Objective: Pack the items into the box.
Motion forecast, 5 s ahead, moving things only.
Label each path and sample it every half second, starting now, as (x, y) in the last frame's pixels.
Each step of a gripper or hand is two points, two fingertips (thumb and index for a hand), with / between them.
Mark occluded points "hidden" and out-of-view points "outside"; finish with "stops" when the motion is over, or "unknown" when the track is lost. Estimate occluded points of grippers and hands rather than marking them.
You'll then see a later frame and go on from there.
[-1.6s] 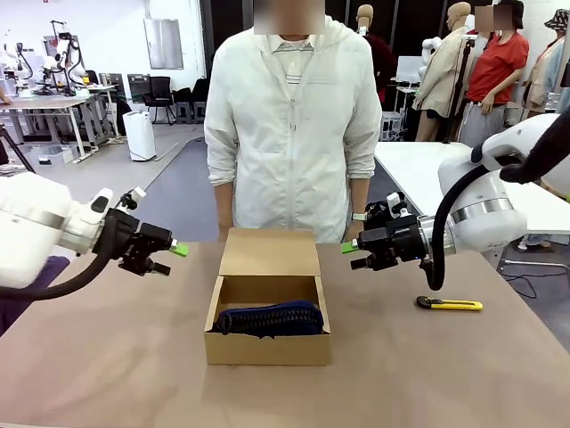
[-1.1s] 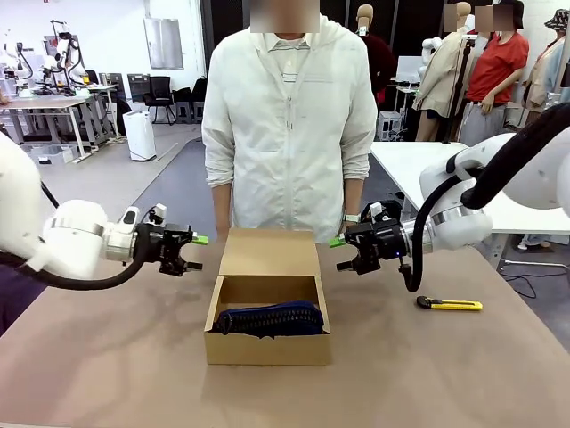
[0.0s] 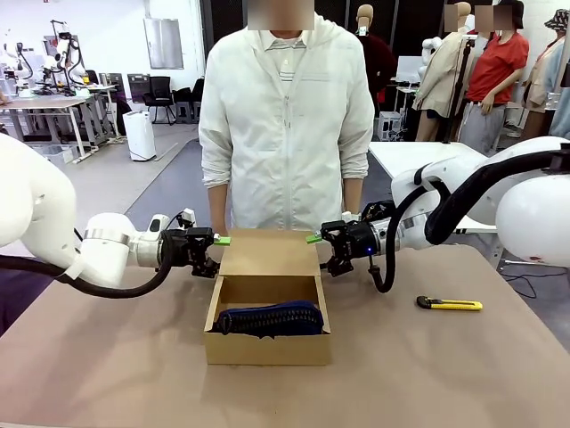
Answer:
brown cardboard box with hinged lid: (268, 300) (268, 300) (268, 300) (269, 285) (268, 282) (268, 281) (268, 282) (268, 290) (267, 300) (268, 309) (268, 316)
robot's left gripper: (231, 244)/(233, 267) (234, 247)/(235, 269) (237, 249)/(238, 262) (235, 235)/(236, 246) (235, 231)/(235, 240) (235, 232)/(235, 241) (236, 233)/(237, 239) (232, 241)/(235, 240) (229, 250)/(233, 245) (228, 264)/(233, 255) (209, 277)/(220, 259)
robot's right gripper: (314, 269)/(308, 241) (309, 269)/(305, 246) (306, 267)/(303, 250) (308, 252)/(306, 238) (313, 249)/(313, 238) (314, 249)/(313, 238) (304, 259)/(305, 254) (300, 252)/(301, 257) (296, 255)/(299, 271) (301, 260)/(304, 280) (316, 257)/(321, 288)

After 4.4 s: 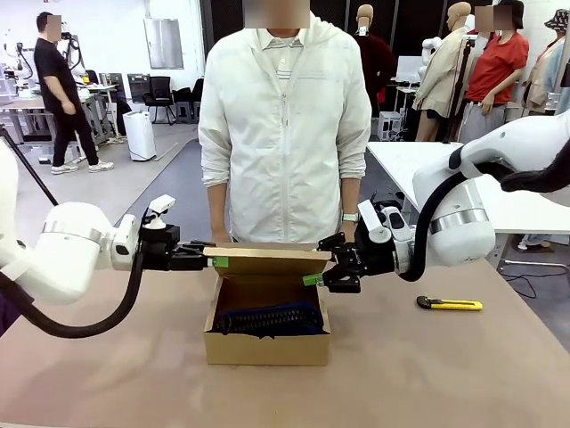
brown cardboard box with hinged lid: (267, 307) (268, 315) (267, 320) stops
hand on the left: (232, 251)/(226, 264) (231, 251)/(226, 264) (231, 251)/(225, 263) (228, 250)/(223, 263) (226, 250)/(221, 262) (226, 250)/(221, 262) (227, 249)/(221, 262) (226, 248)/(221, 261) (225, 247)/(220, 260) (230, 244)/(224, 257) (243, 253)/(236, 269)
hand on the right: (334, 251)/(338, 264) (333, 251)/(338, 264) (333, 251)/(338, 263) (334, 251)/(339, 263) (335, 251)/(340, 263) (338, 251)/(342, 264) (341, 252)/(345, 264) (342, 252)/(347, 264) (340, 249)/(344, 262) (329, 245)/(332, 259) (307, 256)/(309, 273)
robot's left gripper: (229, 260)/(234, 252) (217, 276)/(227, 260) (161, 267)/(168, 253) (196, 233)/(199, 222) (226, 281)/(230, 265) (236, 301)/(242, 282) (228, 309)/(235, 286) (225, 278)/(230, 253) (183, 260)/(199, 255) (114, 231)/(122, 258) (117, 234)/(124, 260)
robot's right gripper: (301, 261)/(304, 281) (310, 256)/(315, 286) (343, 257)/(344, 281) (319, 238)/(316, 254) (296, 276)/(295, 297) (297, 291)/(299, 313) (298, 290)/(300, 311) (298, 278)/(304, 295) (335, 259)/(352, 253) (417, 267)/(424, 236) (426, 274)/(427, 242)

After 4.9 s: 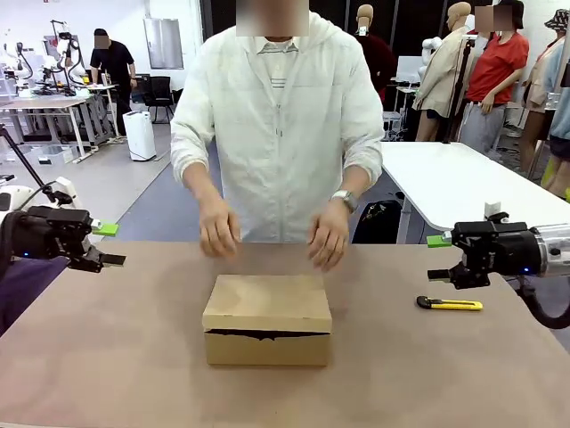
hand on the left: (239, 241)/(234, 255) (262, 303)/(244, 325) (254, 309)/(240, 327) (247, 315)/(236, 329) (240, 320)/(232, 331) (240, 321)/(223, 332) (229, 326)/(219, 333) (227, 328)/(218, 332) (230, 297)/(223, 304) (236, 247)/(230, 258) (209, 257)/(204, 268)
hand on the right: (309, 242)/(310, 258) (299, 312)/(304, 333) (302, 315)/(305, 333) (306, 317)/(306, 333) (308, 320)/(307, 333) (306, 323)/(309, 334) (306, 327)/(313, 333) (310, 329)/(320, 335) (312, 298)/(320, 309) (311, 245)/(316, 258) (315, 259)/(320, 271)

